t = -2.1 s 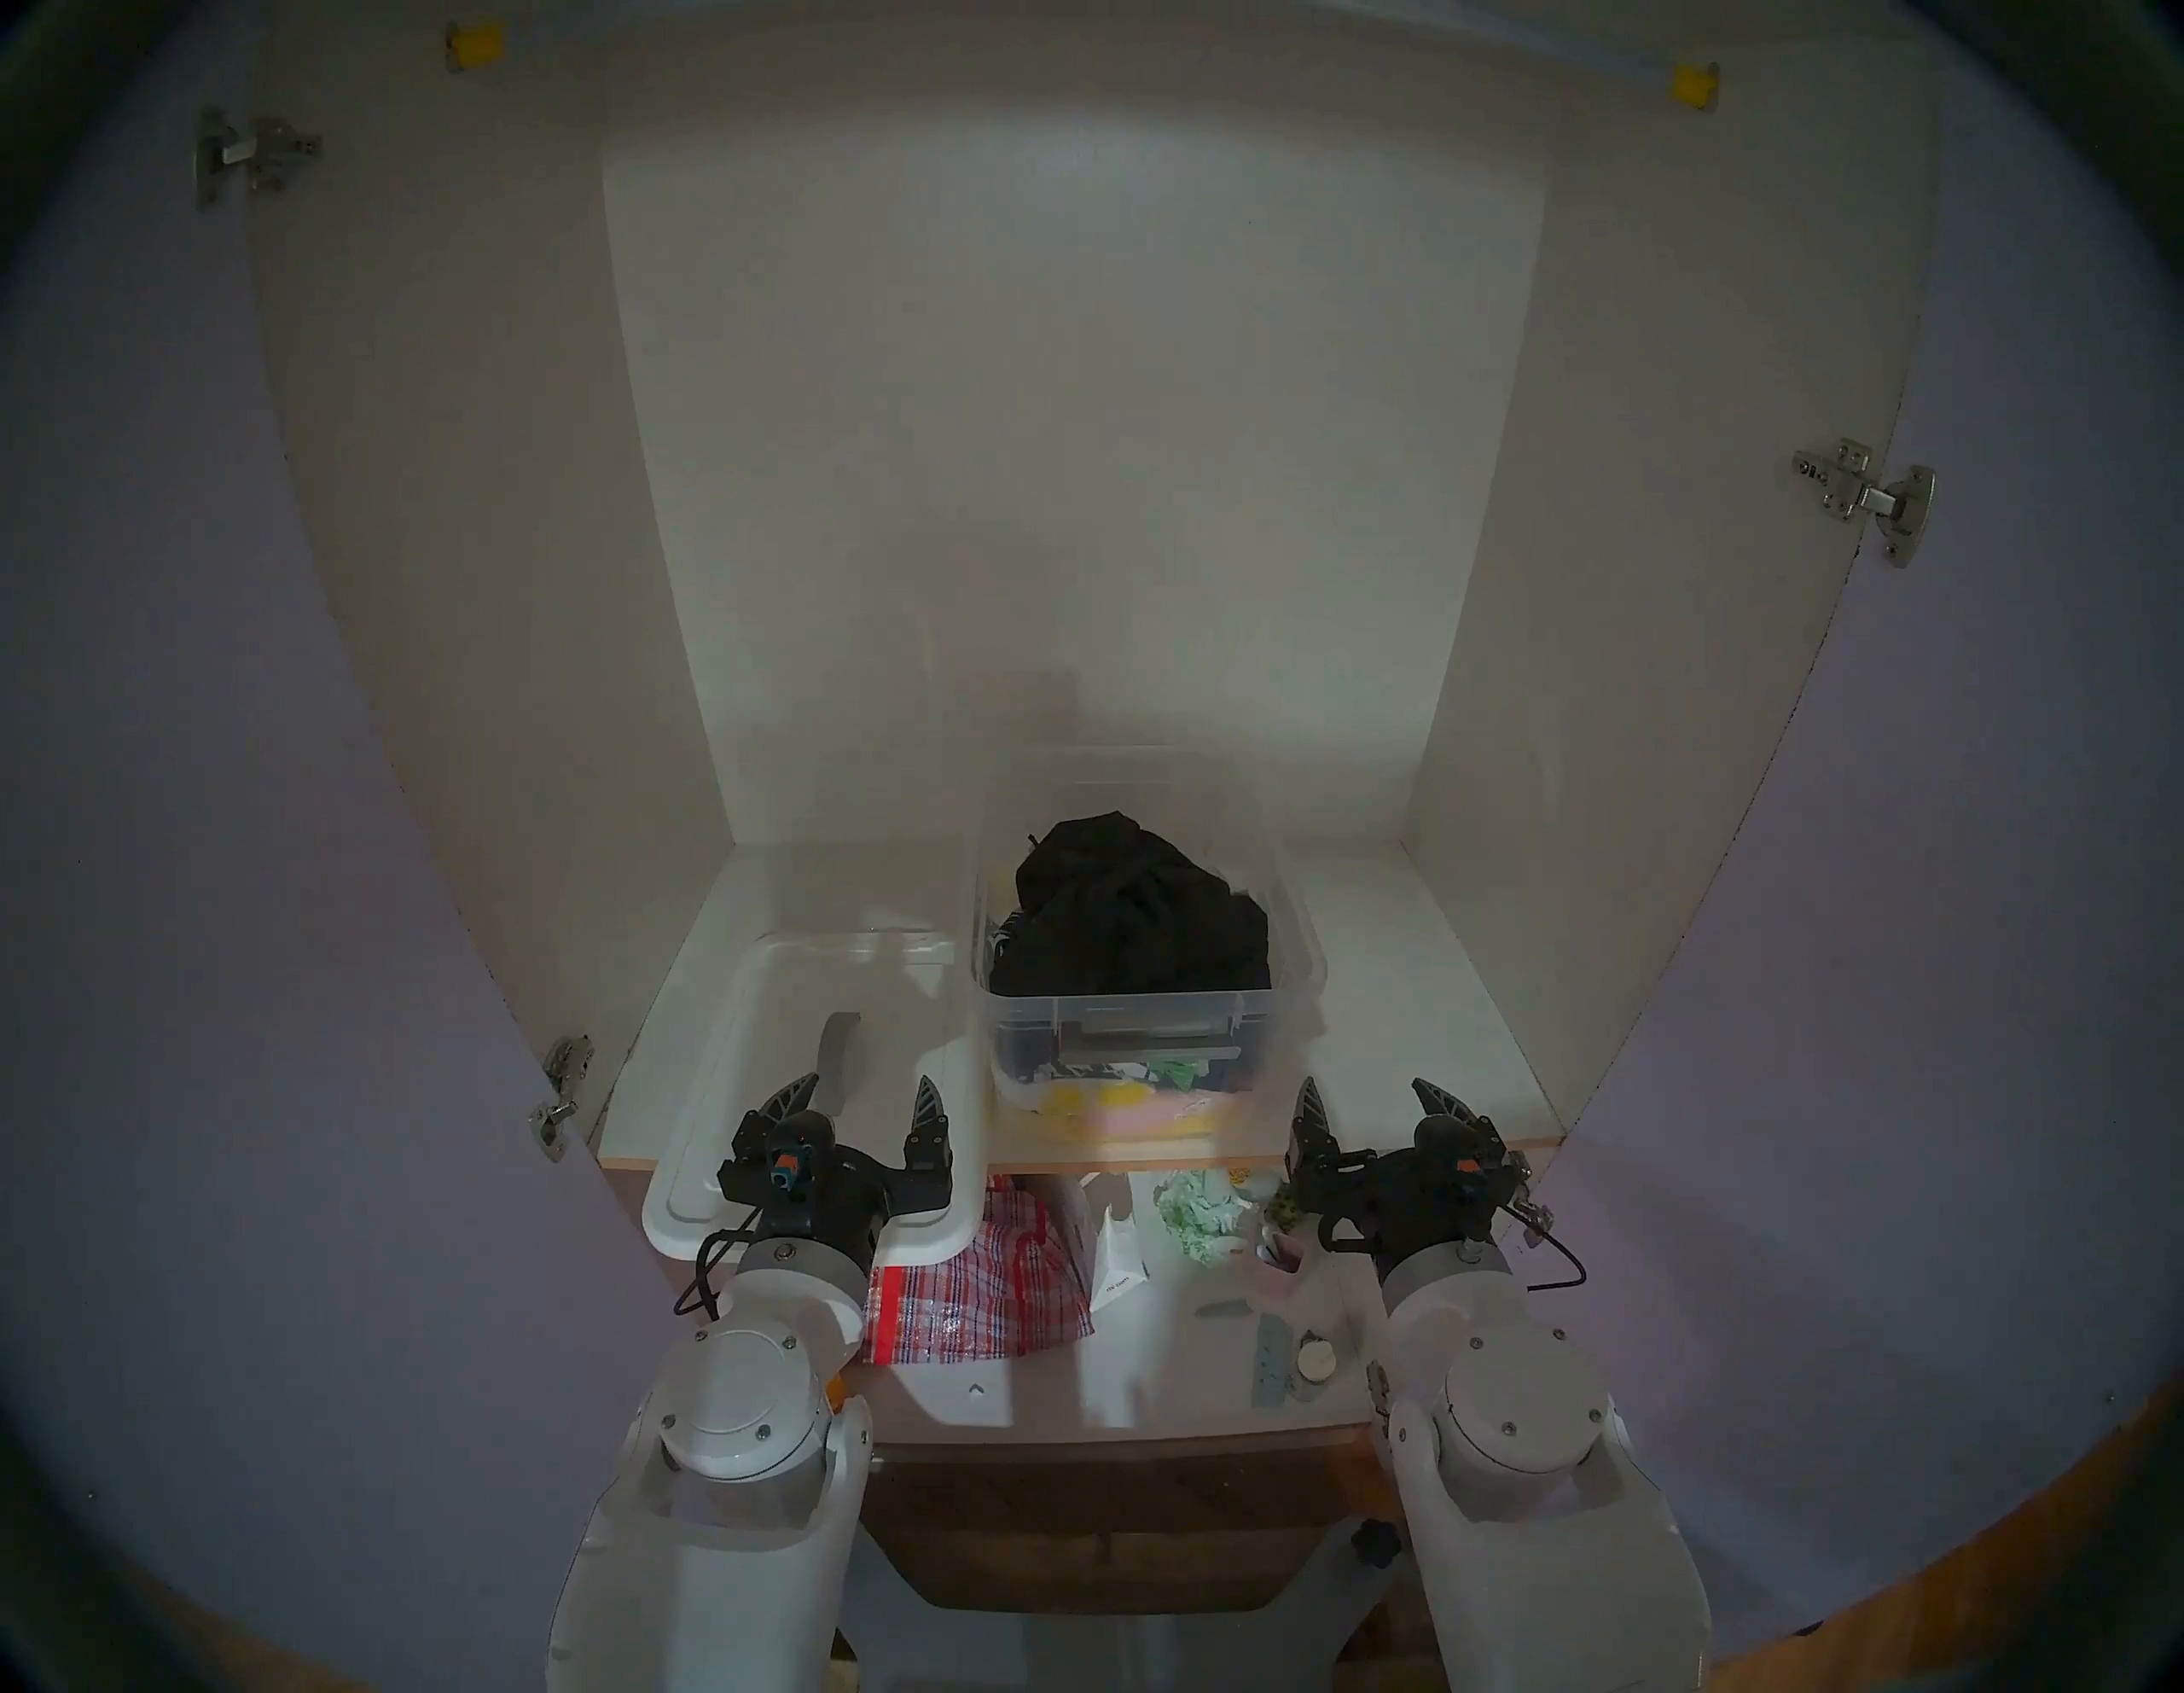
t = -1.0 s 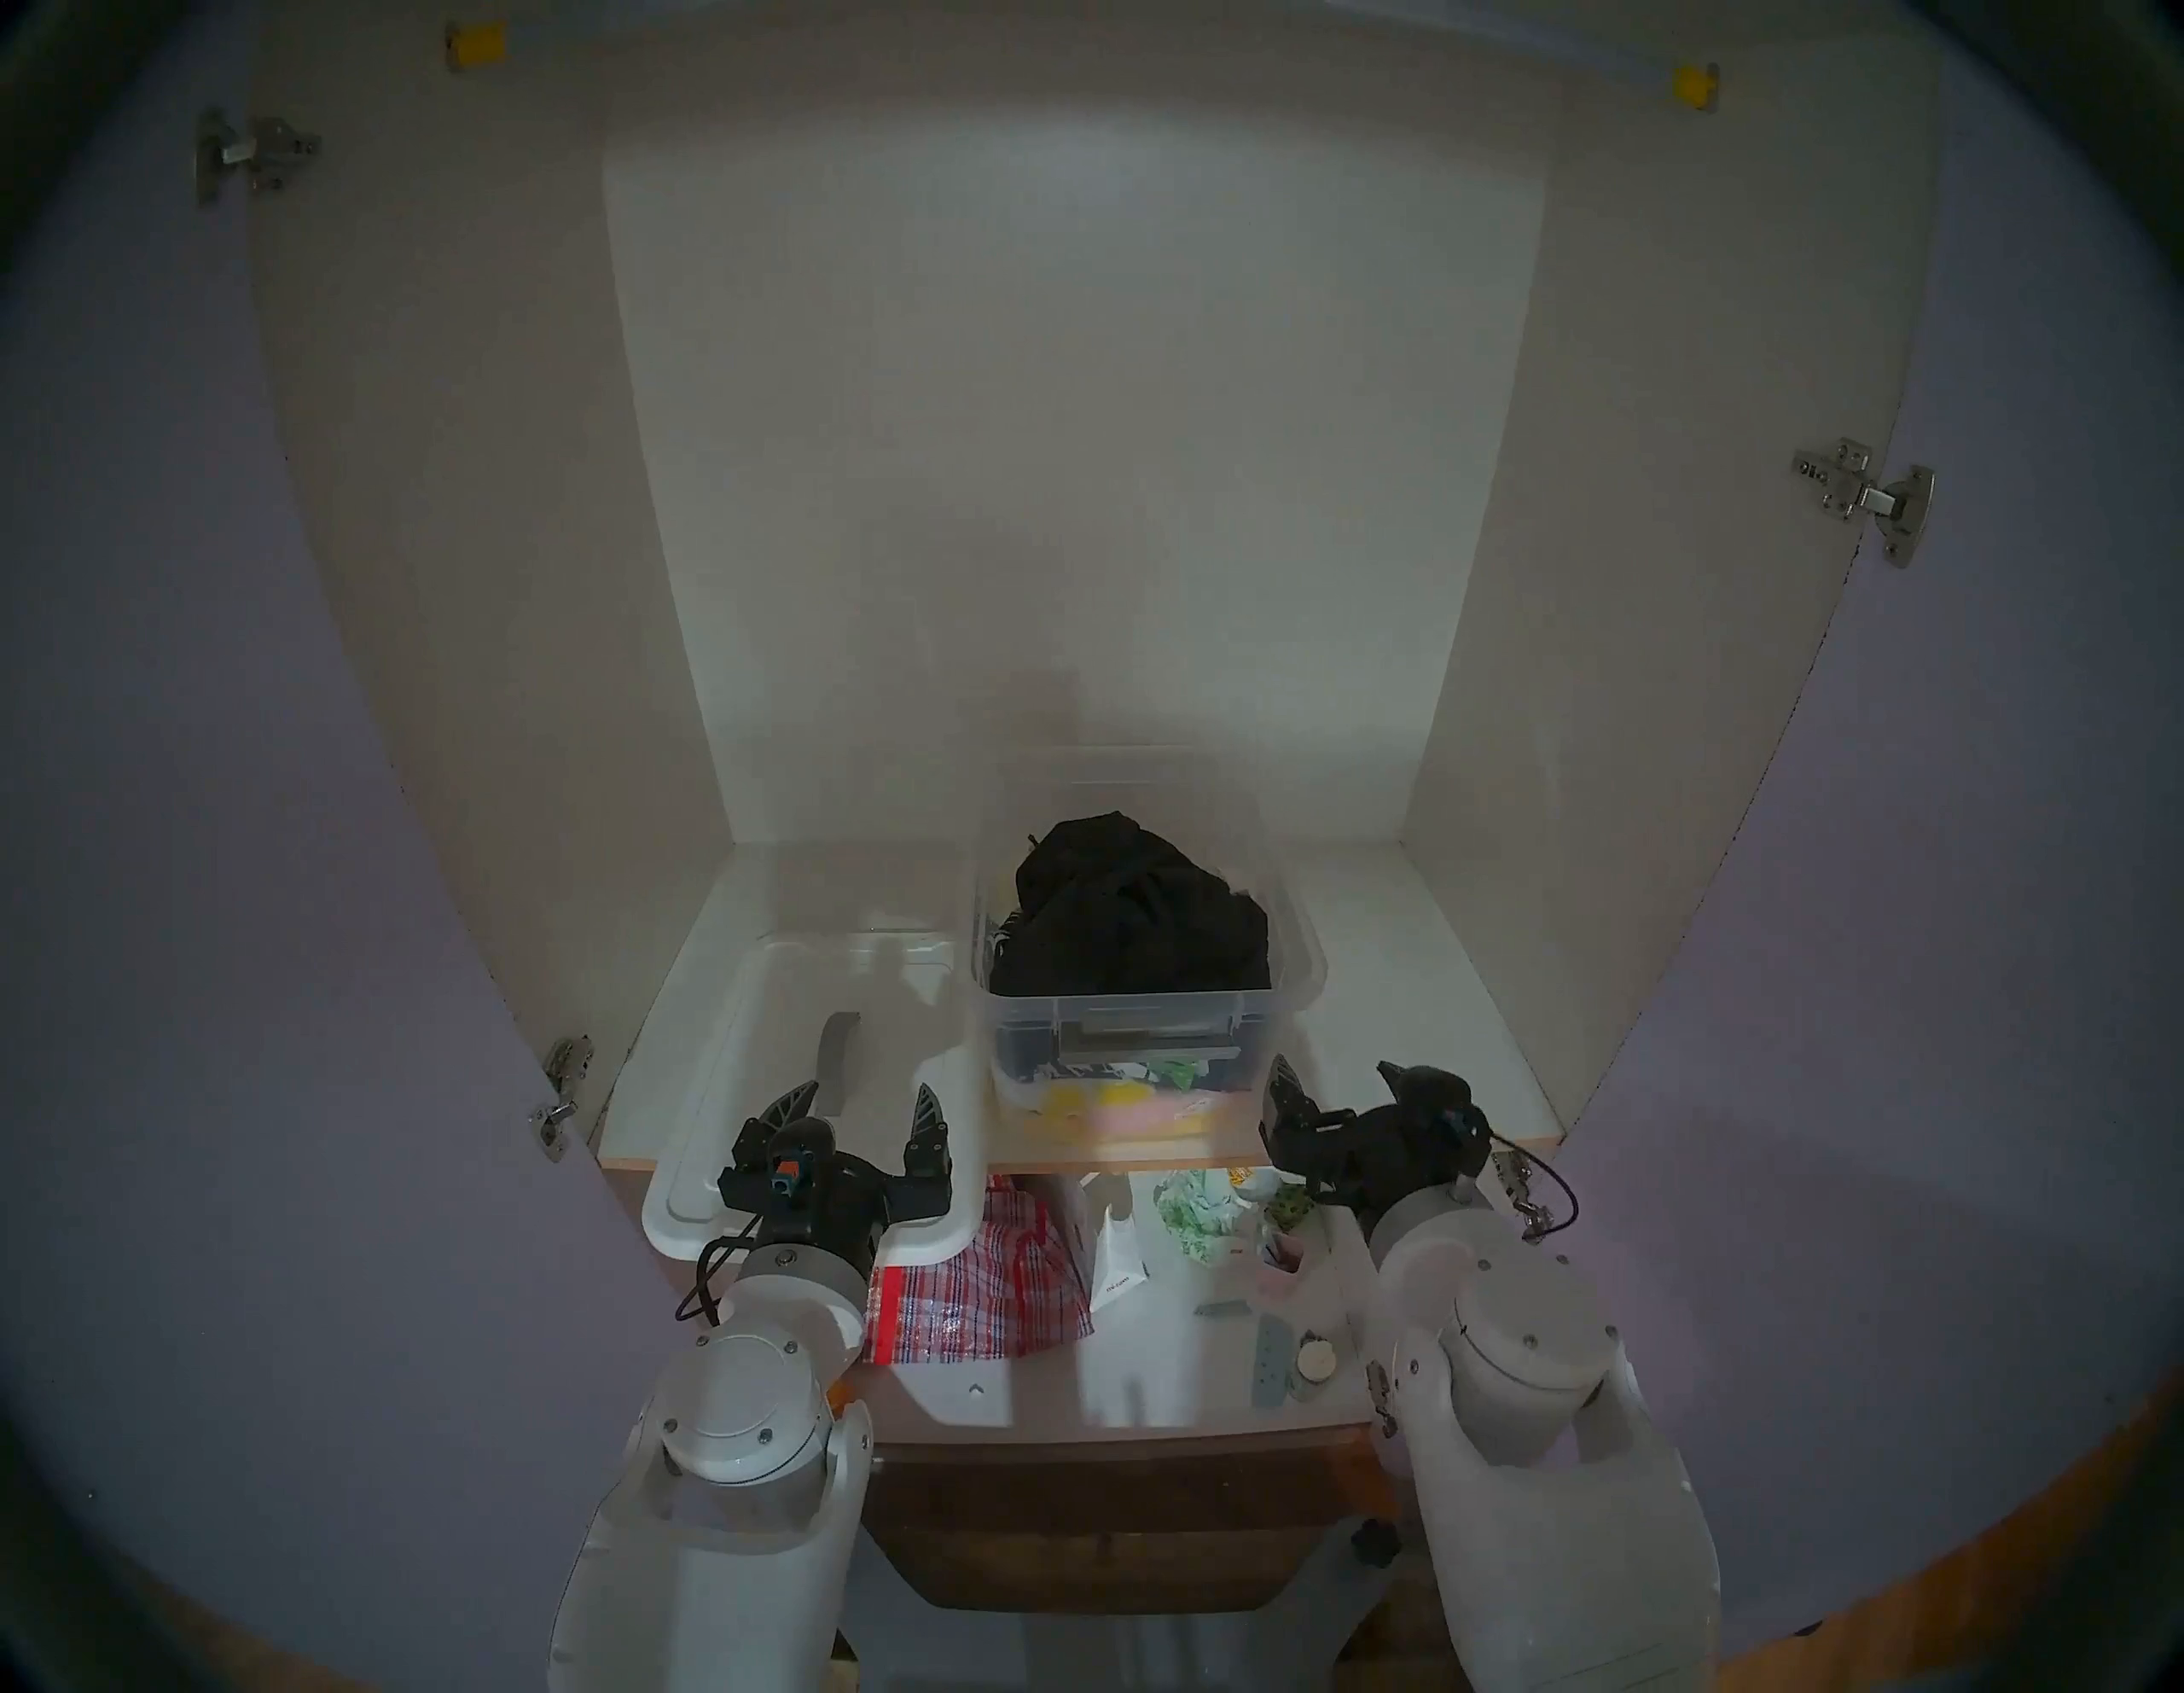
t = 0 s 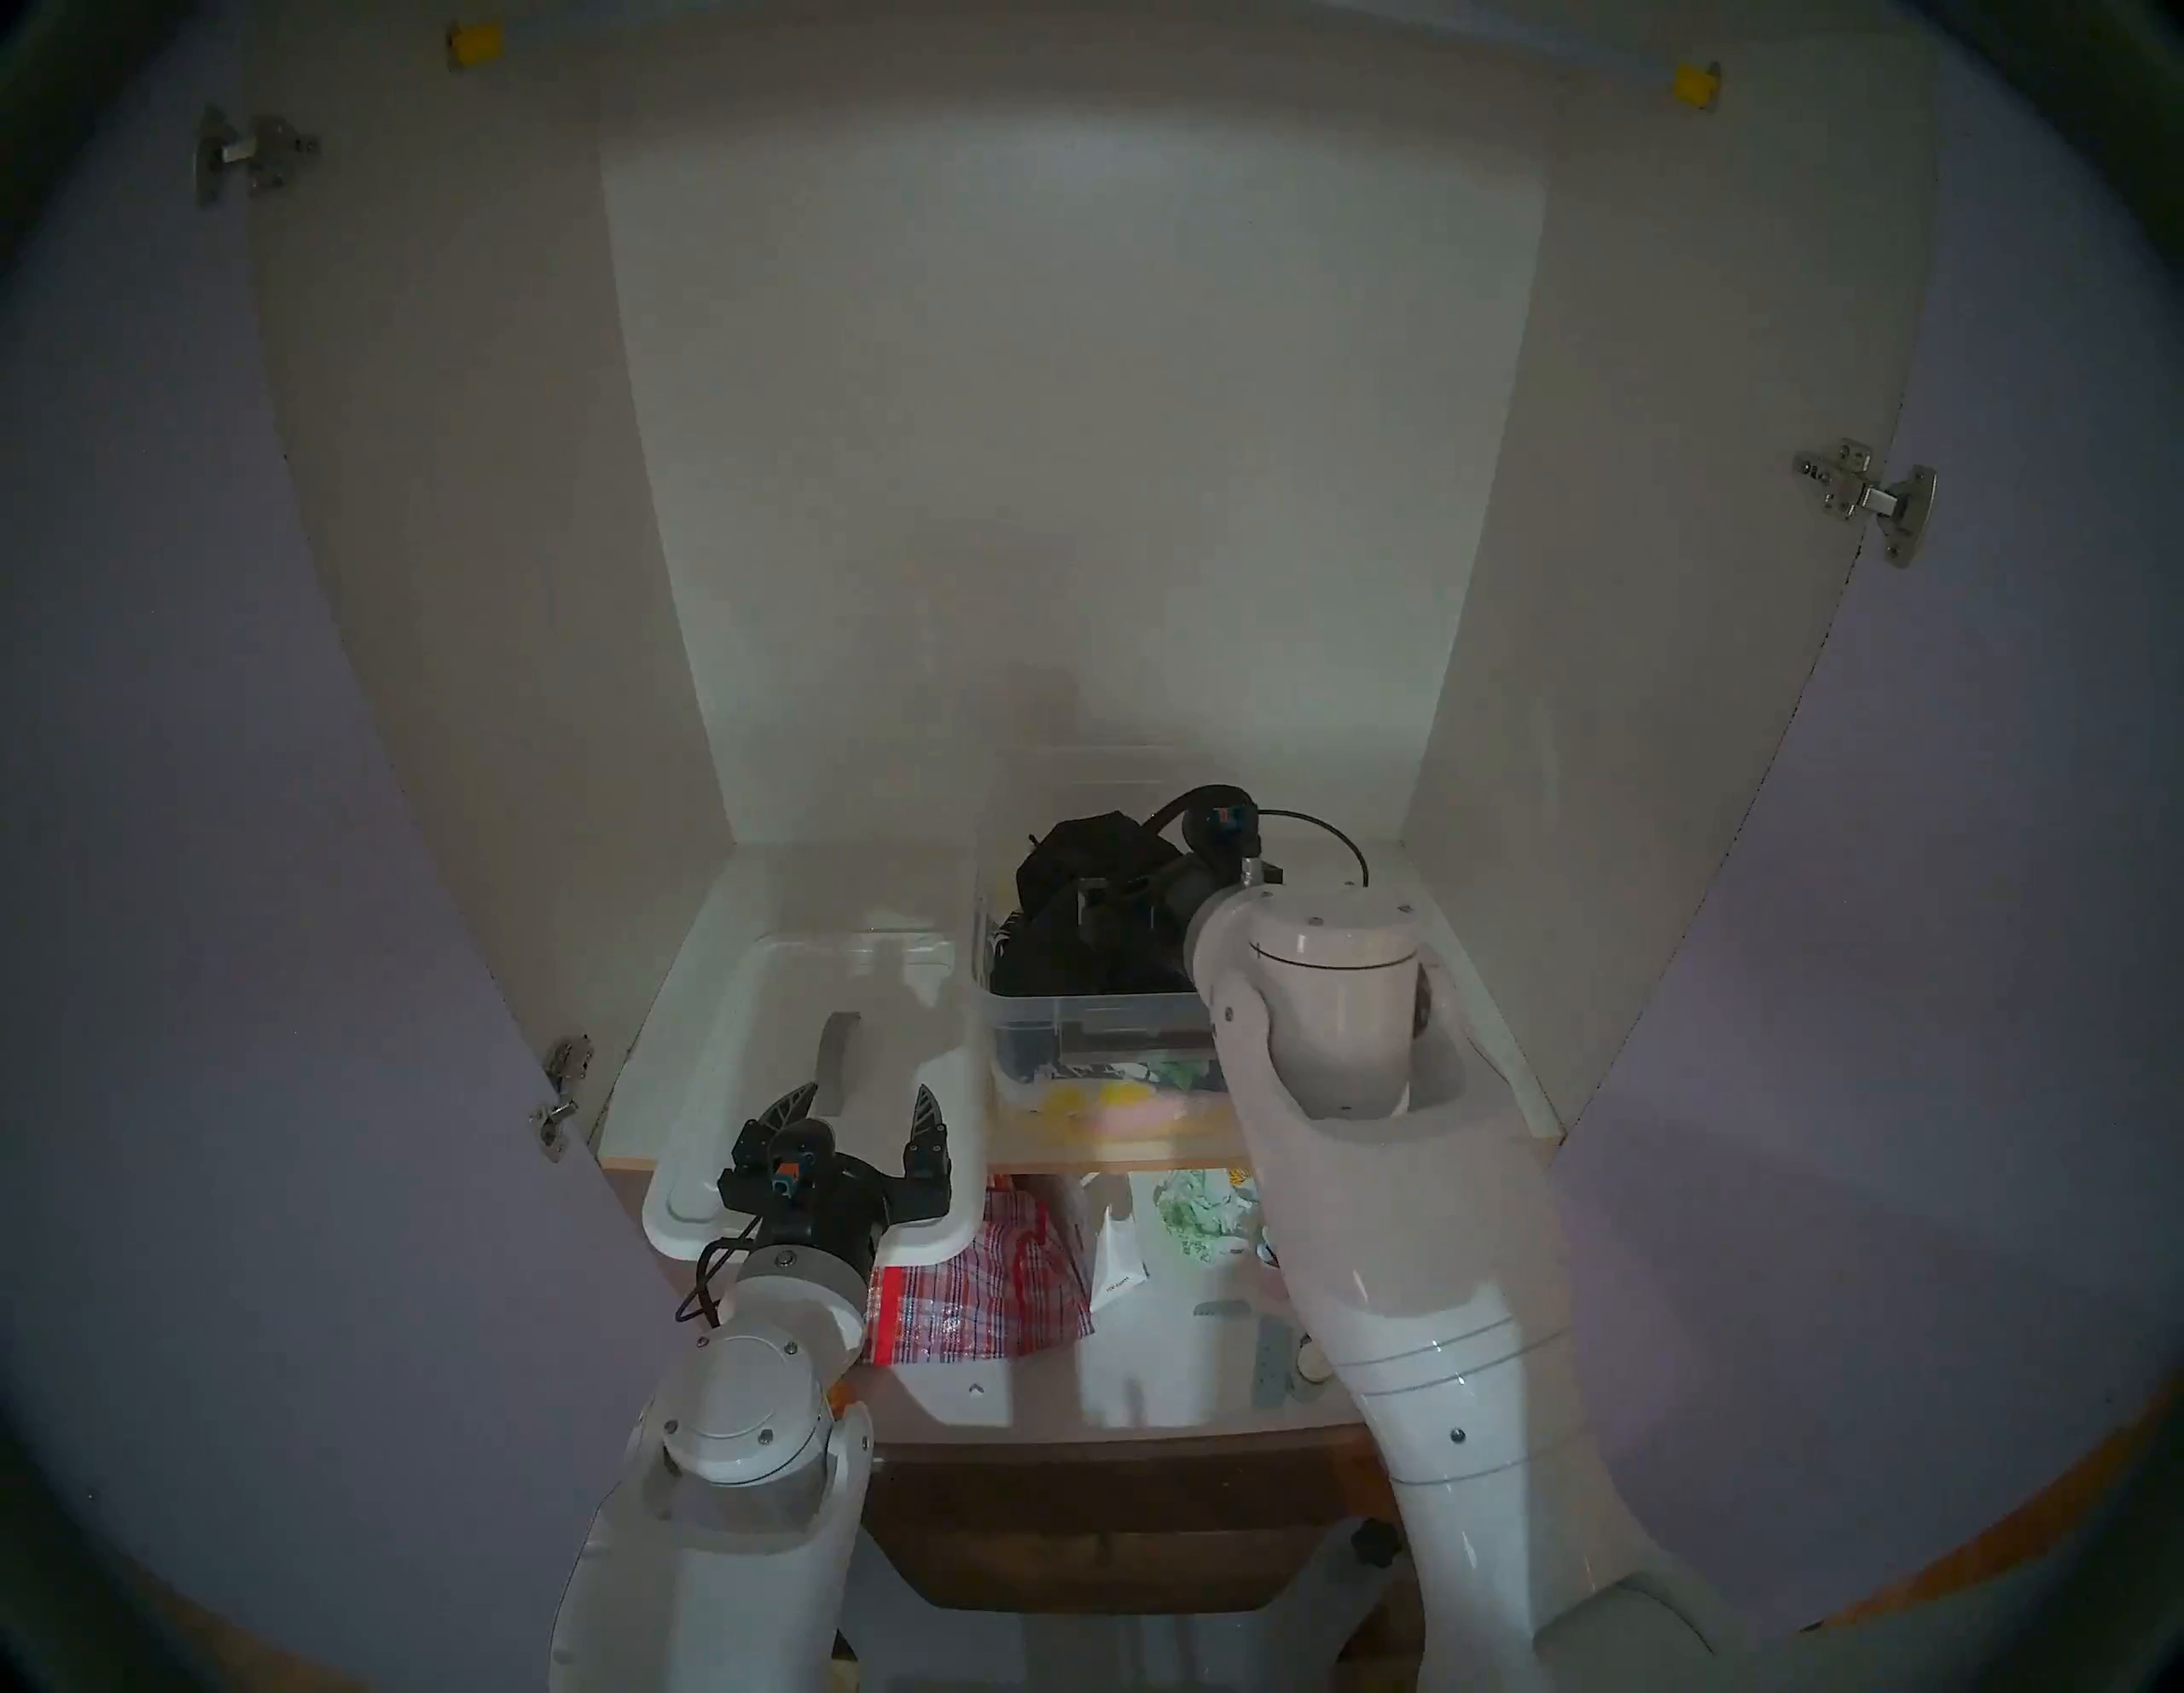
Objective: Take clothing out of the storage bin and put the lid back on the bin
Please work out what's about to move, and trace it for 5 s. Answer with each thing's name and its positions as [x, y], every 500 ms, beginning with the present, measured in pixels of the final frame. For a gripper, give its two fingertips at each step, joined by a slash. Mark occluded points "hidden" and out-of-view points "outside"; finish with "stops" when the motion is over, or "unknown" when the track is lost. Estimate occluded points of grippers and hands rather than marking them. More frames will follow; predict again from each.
black garment: [1126, 915] [1126, 915] [1126, 915] [1126, 915] [1126, 915] [1125, 914] [1124, 895] [1150, 816] [1252, 748] [1355, 679] [1432, 645]
robot's right gripper: [1195, 876]/[1098, 885] [1162, 808]/[1069, 833] [1182, 861]/[1089, 882] [1183, 866]/[1090, 886] [1180, 865]/[1089, 888] [1190, 905]/[1112, 931] [1108, 887]/[1105, 888] [1209, 603]/[1205, 603] [1386, 553]/[1382, 553] [1470, 409]/[1466, 409] [1536, 291]/[1533, 291]

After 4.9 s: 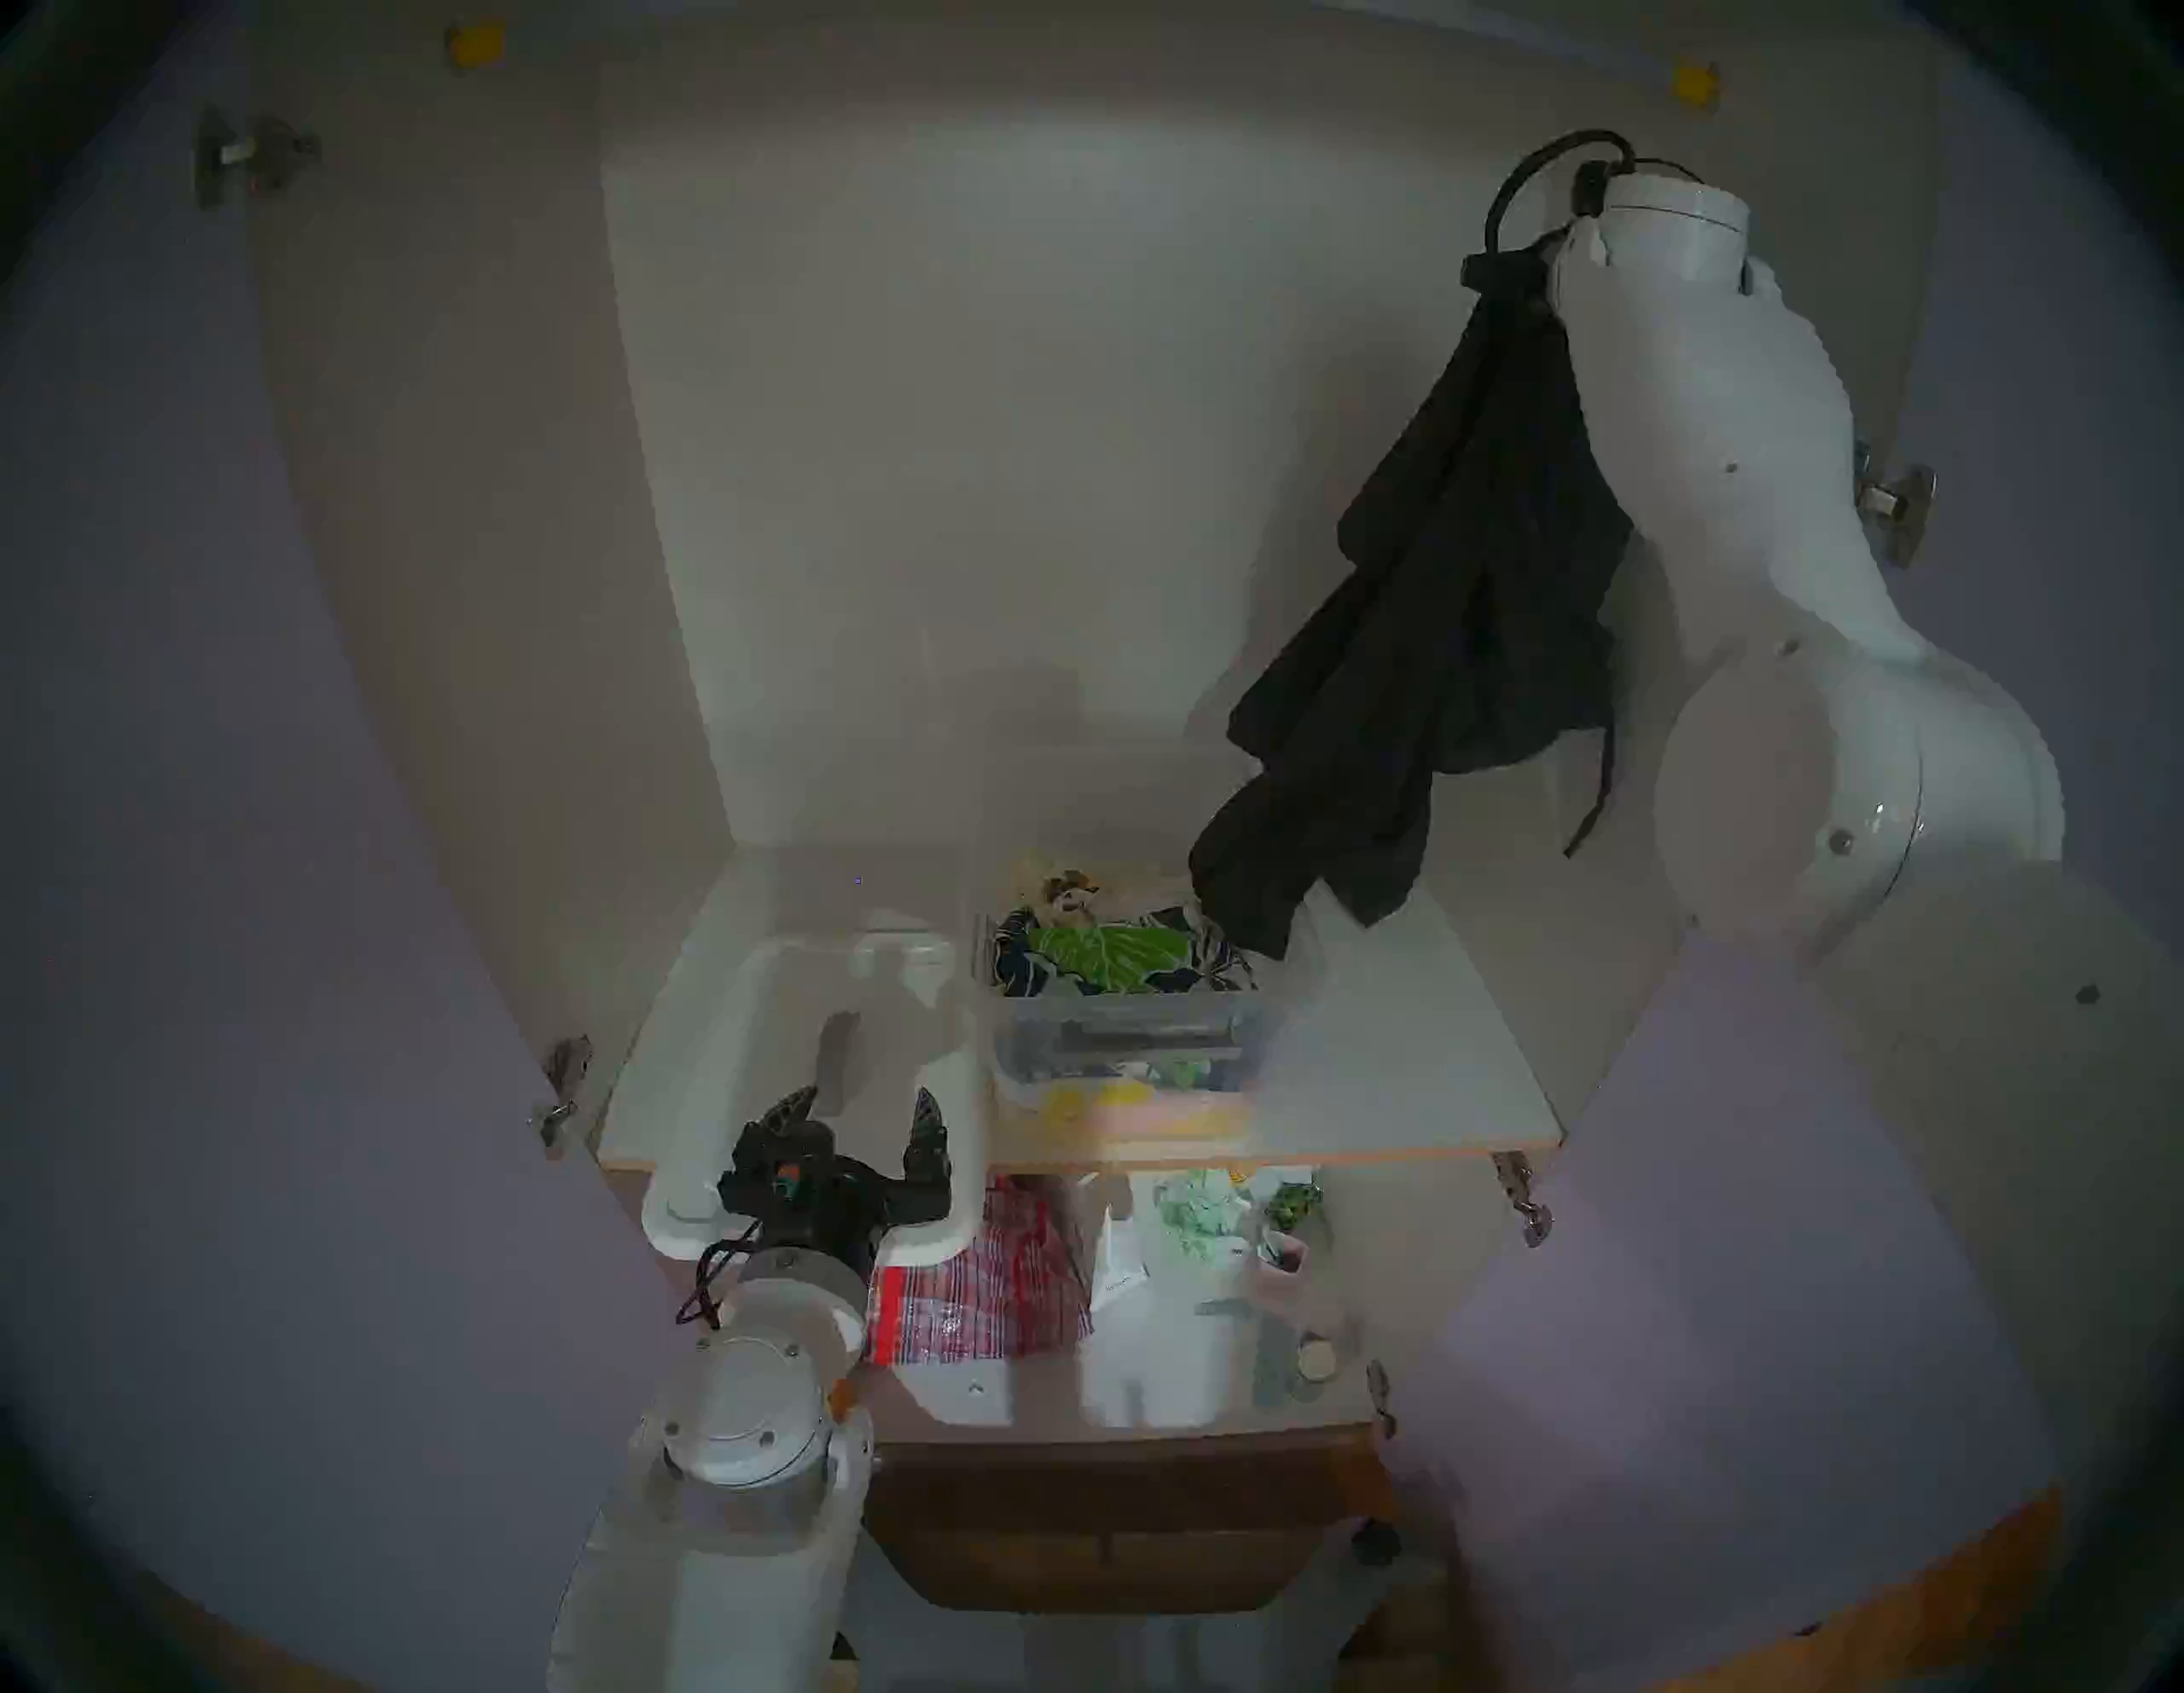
black garment: [1437, 625] [1414, 724] [1392, 824] [1377, 891] [1374, 908] [1371, 925] [1375, 924] [1392, 898] [1396, 930] [1399, 962] [1399, 966]
robot's left gripper: [815, 1095]/[918, 1097] [815, 1094]/[918, 1096] [815, 1094]/[918, 1096] [815, 1095]/[919, 1097] [815, 1095]/[918, 1097] [815, 1095]/[919, 1097] [815, 1095]/[918, 1097] [815, 1094]/[919, 1096] [815, 1094]/[919, 1096] [814, 1092]/[917, 1098] [771, 1061]/[864, 1081]
robot's right gripper: [1536, 288]/[1532, 287] [1526, 422]/[1523, 422] [1493, 597]/[1489, 597] [1453, 755]/[1374, 764] [1336, 844]/[1261, 858] [1291, 871]/[1269, 877] [1276, 770]/[1273, 771] [1422, 716]/[1419, 716] [1415, 882]/[1411, 883] [1446, 858]/[1369, 873] [1434, 833]/[1358, 848]

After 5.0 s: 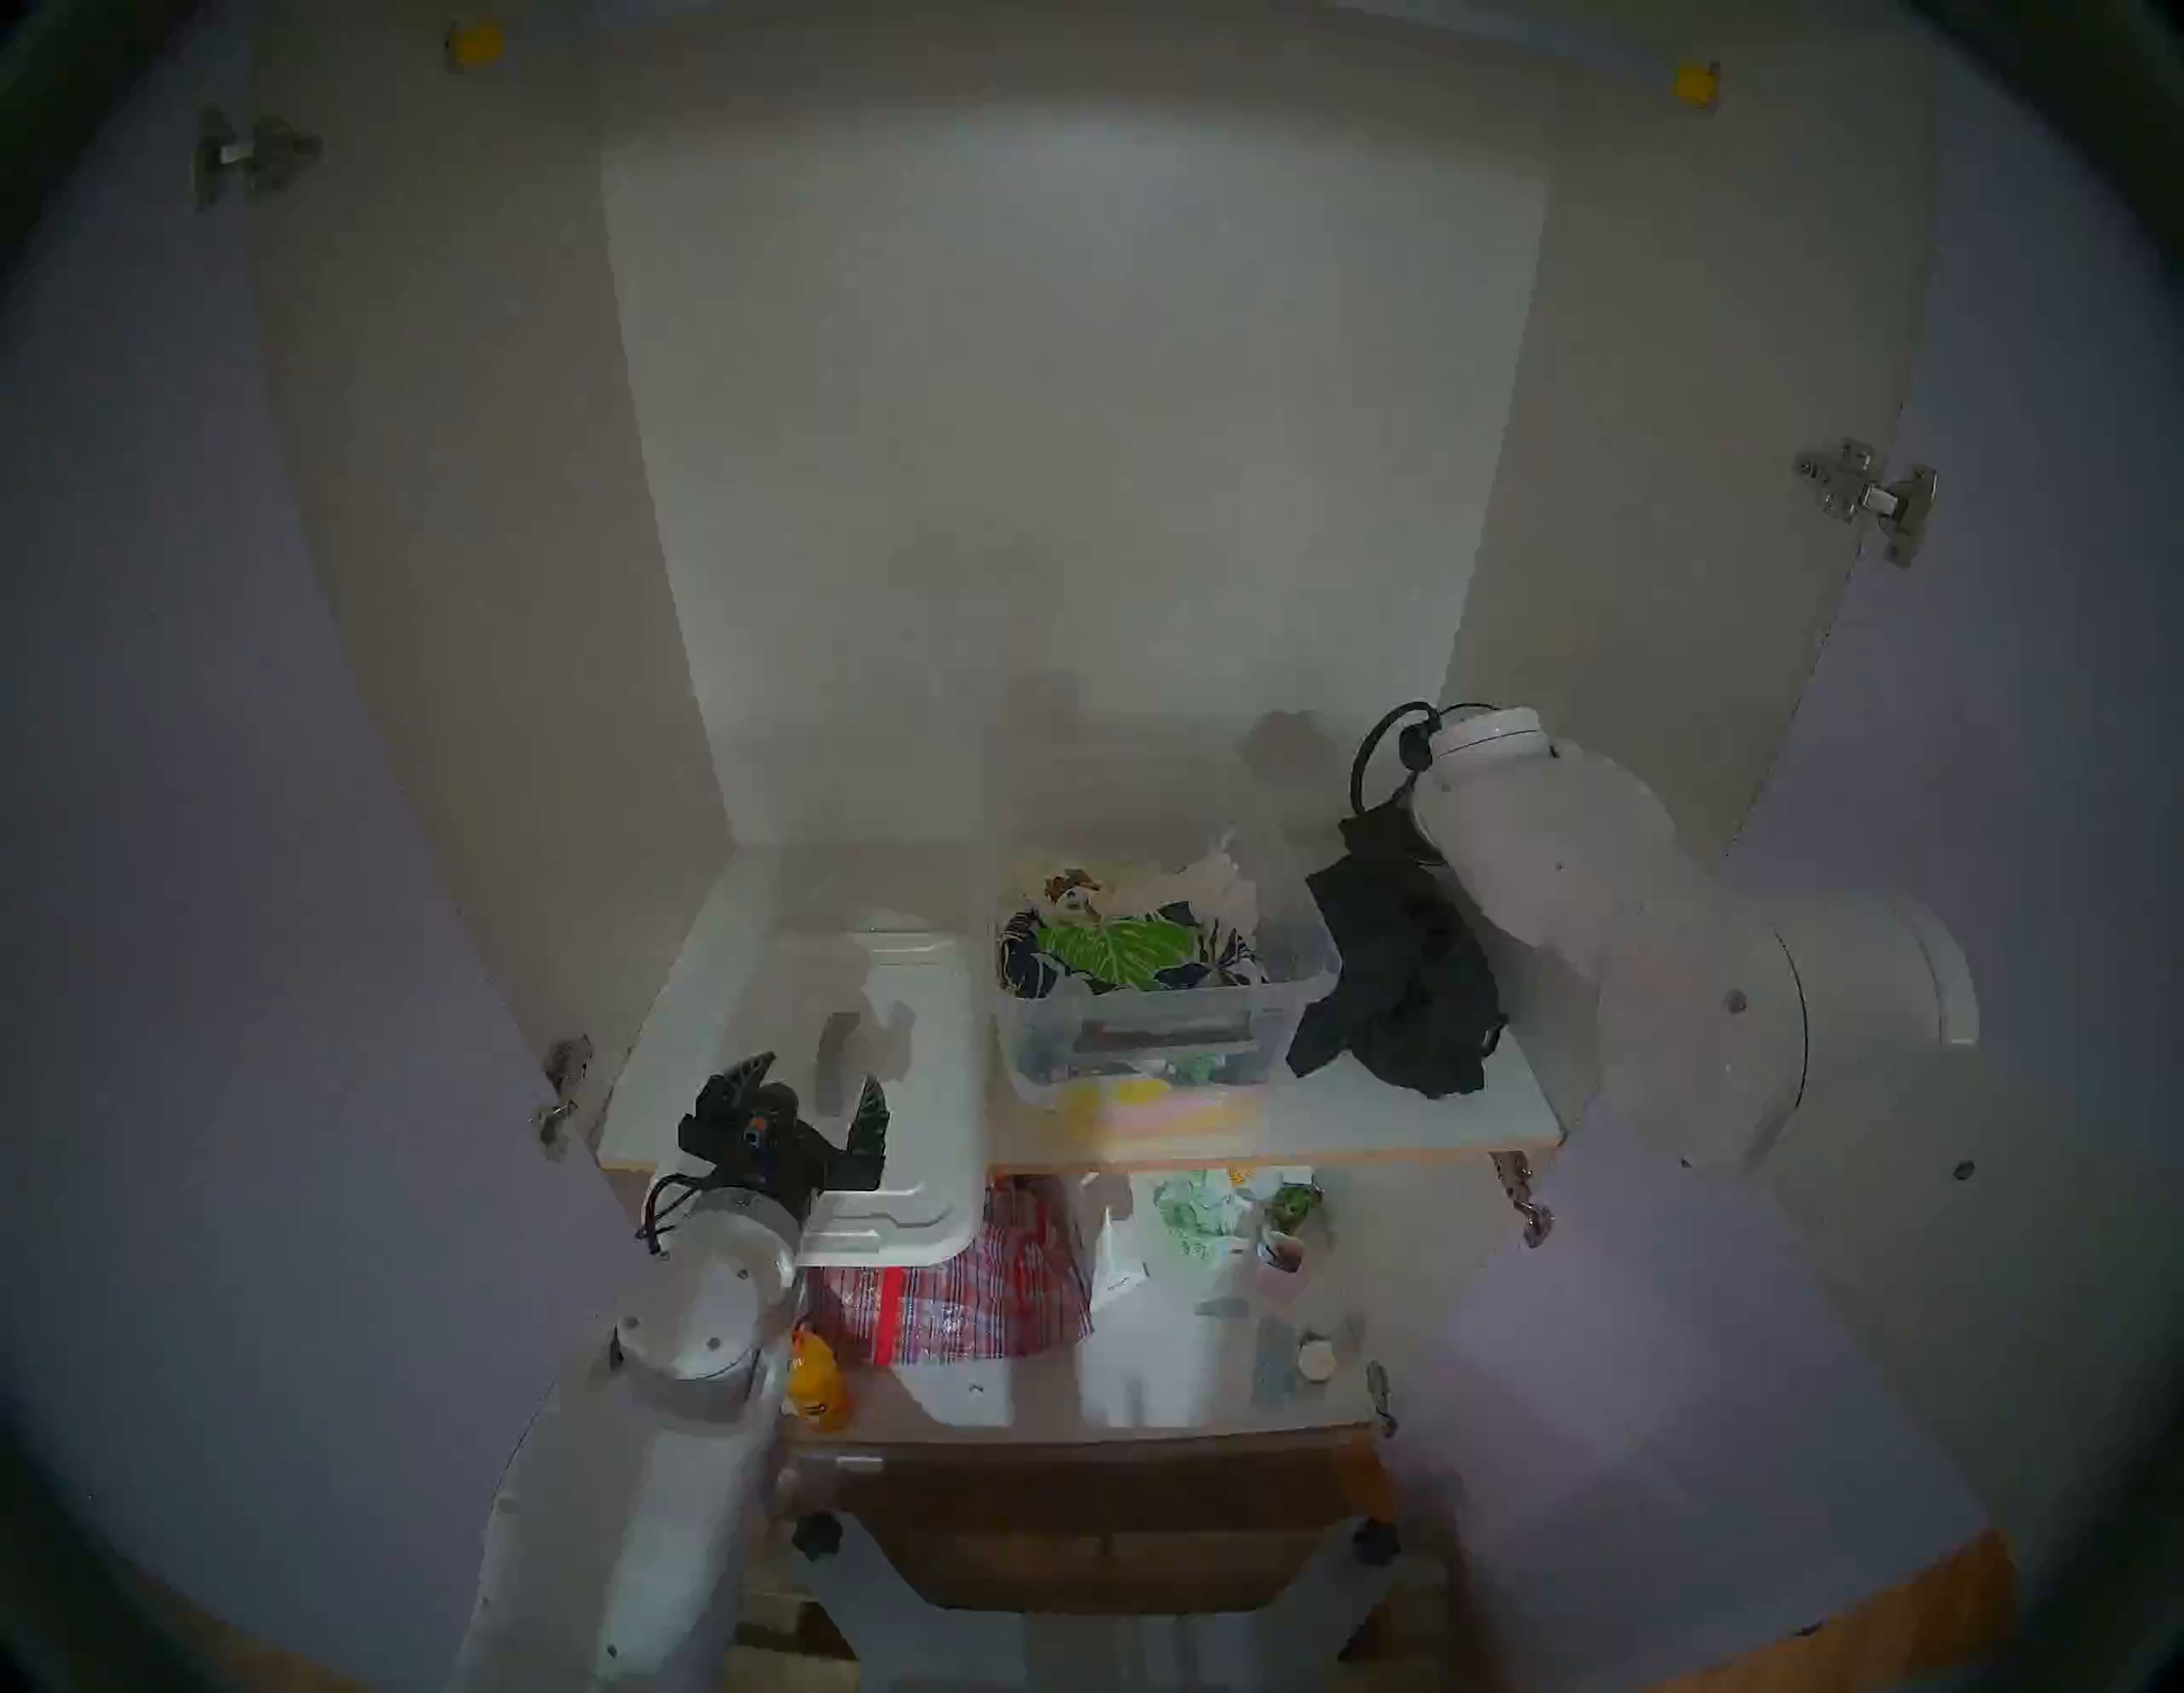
white lid with grey handle: [829, 1089] [829, 1089] [829, 1089] [829, 1089] [829, 1089] [829, 1089] [823, 1057] [805, 905] [782, 791] [802, 772] [834, 777]
robot's left gripper: [771, 1061]/[864, 1081] [803, 1051]/[890, 1068] [782, 1055]/[862, 1070] [789, 1066]/[866, 1085] [779, 1060]/[854, 1079] [813, 1096]/[881, 1116] [813, 1079]/[822, 1082] [810, 899]/[819, 903] [792, 864]/[796, 869] [773, 804]/[778, 809] [814, 709]/[818, 709]
robot's right gripper: [1434, 833]/[1358, 848] [1379, 765]/[1315, 795] [1401, 748]/[1336, 780] [1413, 757]/[1343, 790] stops

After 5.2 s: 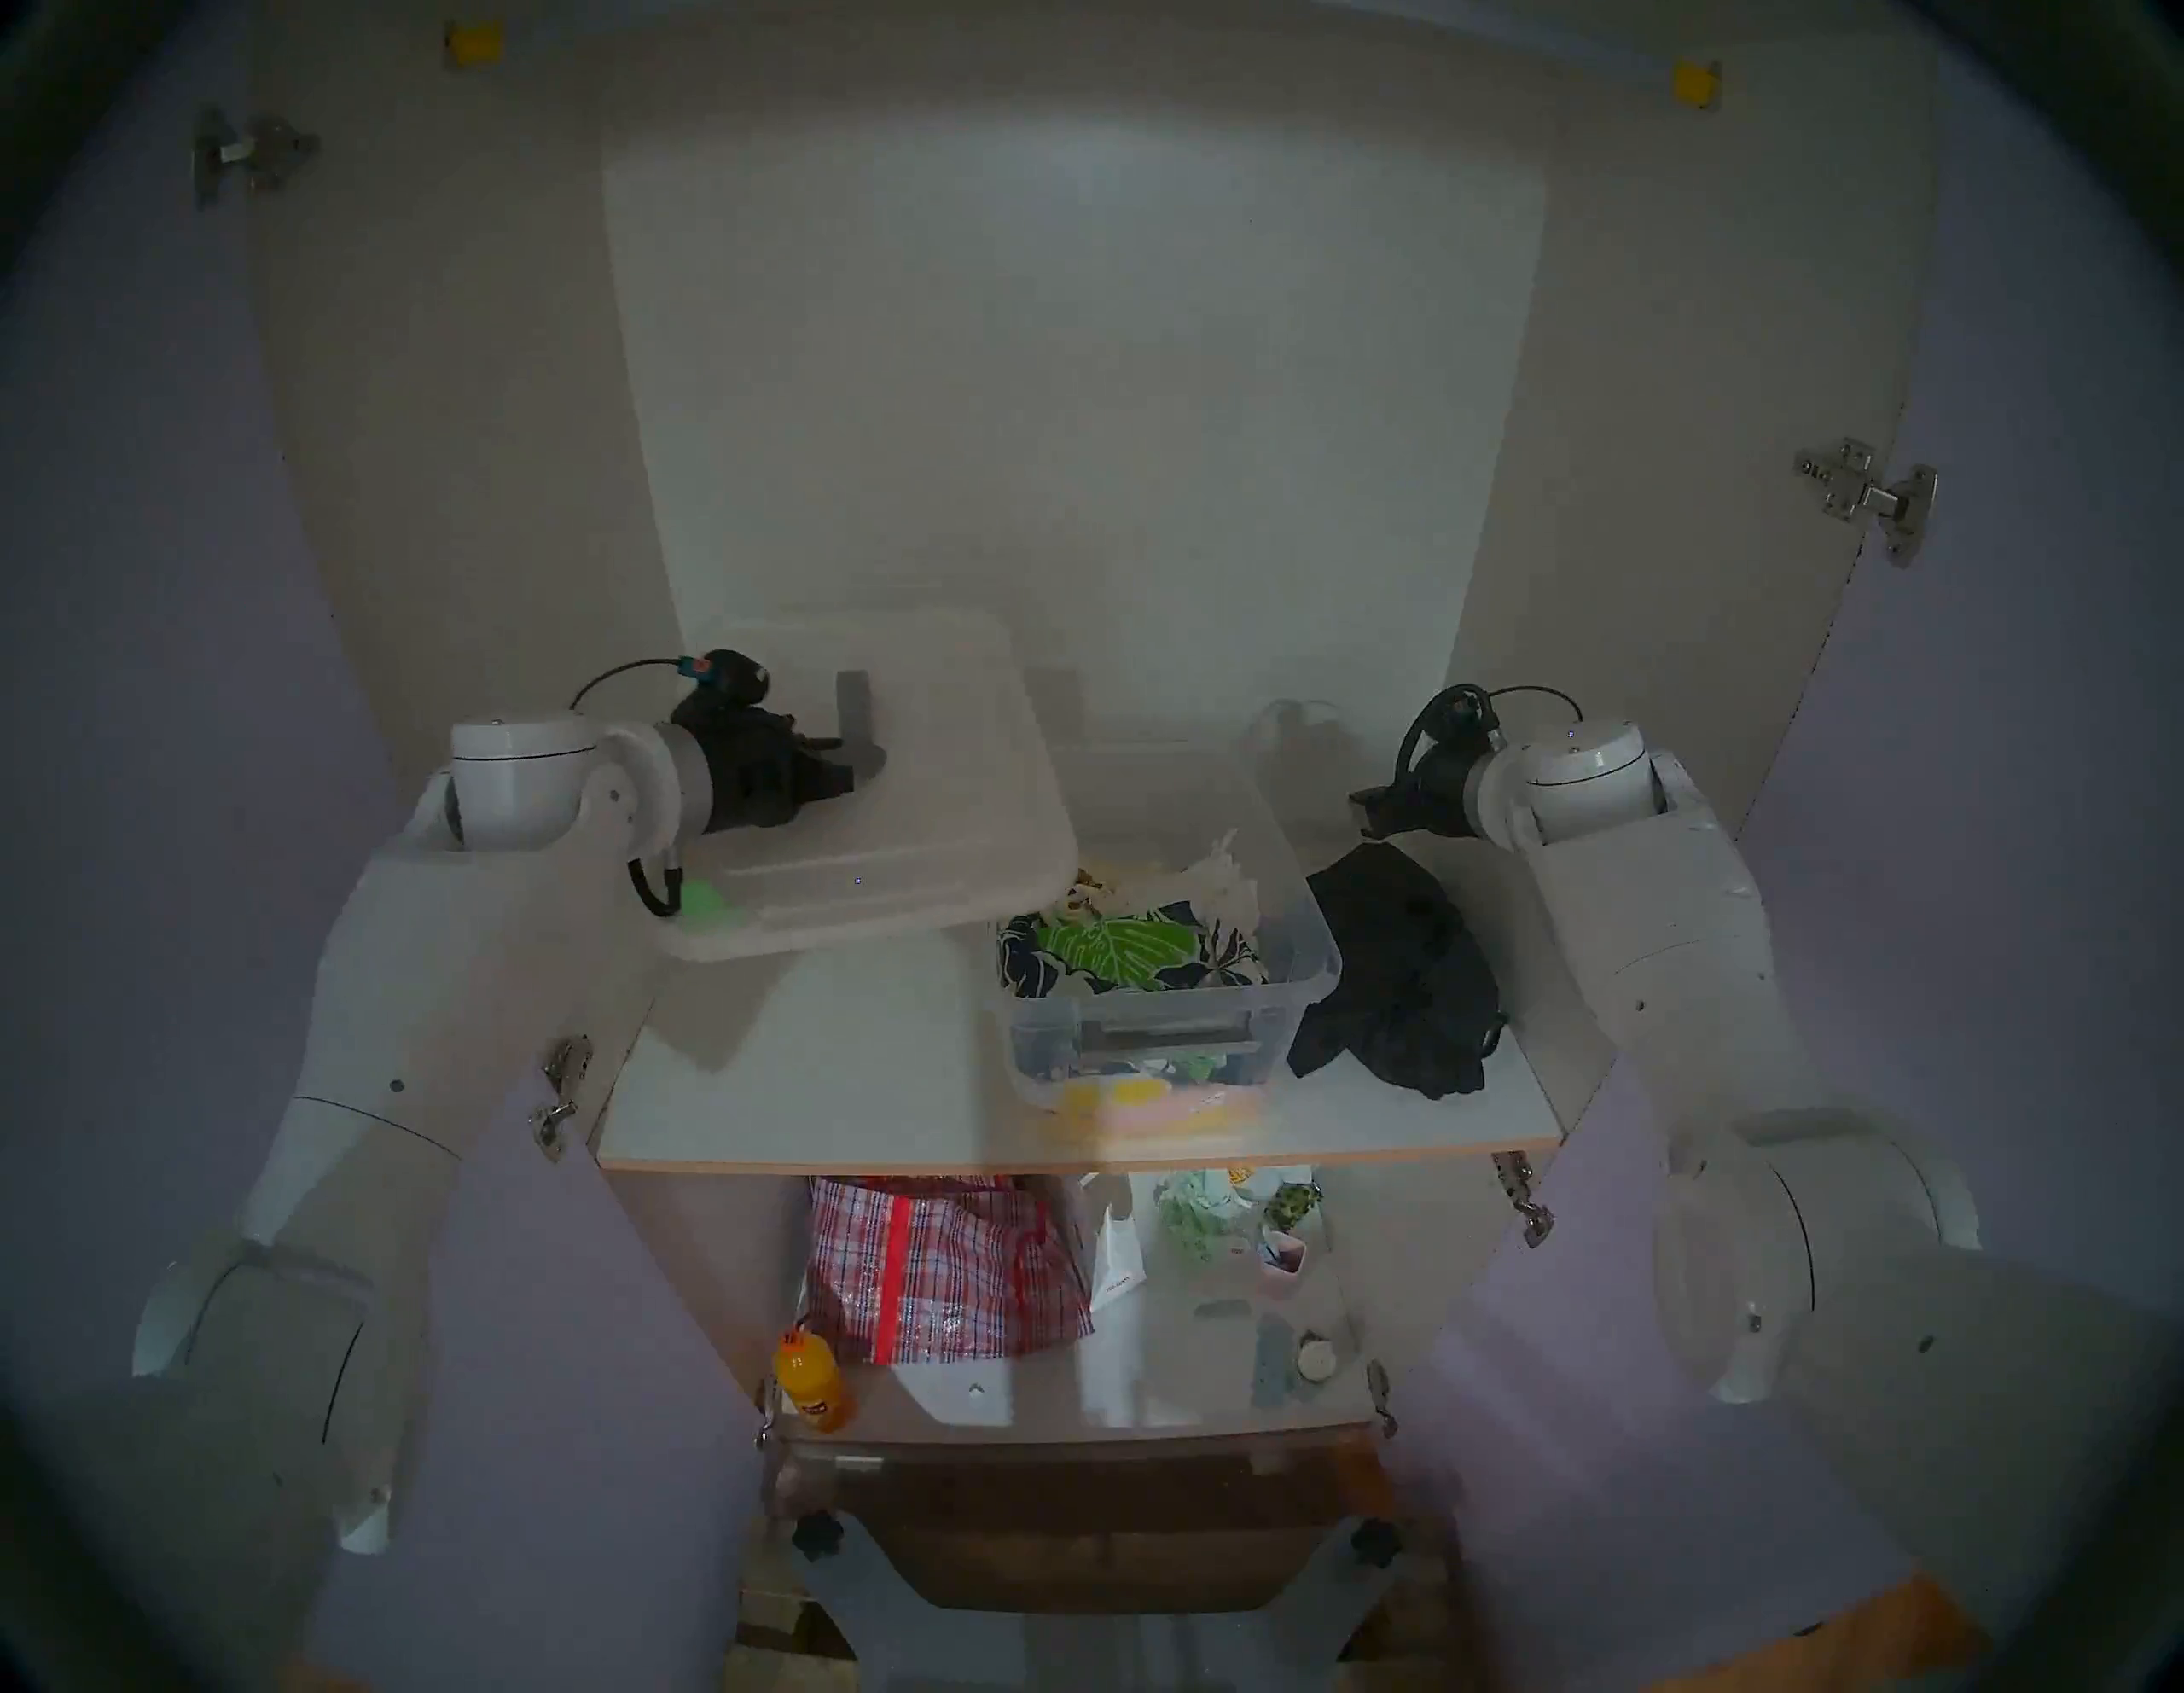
white lid with grey handle: [846, 778] [957, 856] [1011, 851] [1048, 853] [1070, 834] [1089, 834] [1106, 848] [1117, 845] [1125, 863] [1134, 893] [1138, 895]
robot's left gripper: [875, 762]/[879, 763] [963, 830]/[966, 830] [1010, 843]/[1012, 843] [1073, 830]/[1074, 831] [1075, 822]/[1077, 824] [1115, 823]/[1117, 824] [1129, 843]/[1130, 845] [1144, 850]/[1145, 852] [1127, 858]/[1129, 860] [1142, 877]/[1144, 879] [1127, 861]/[1151, 892]

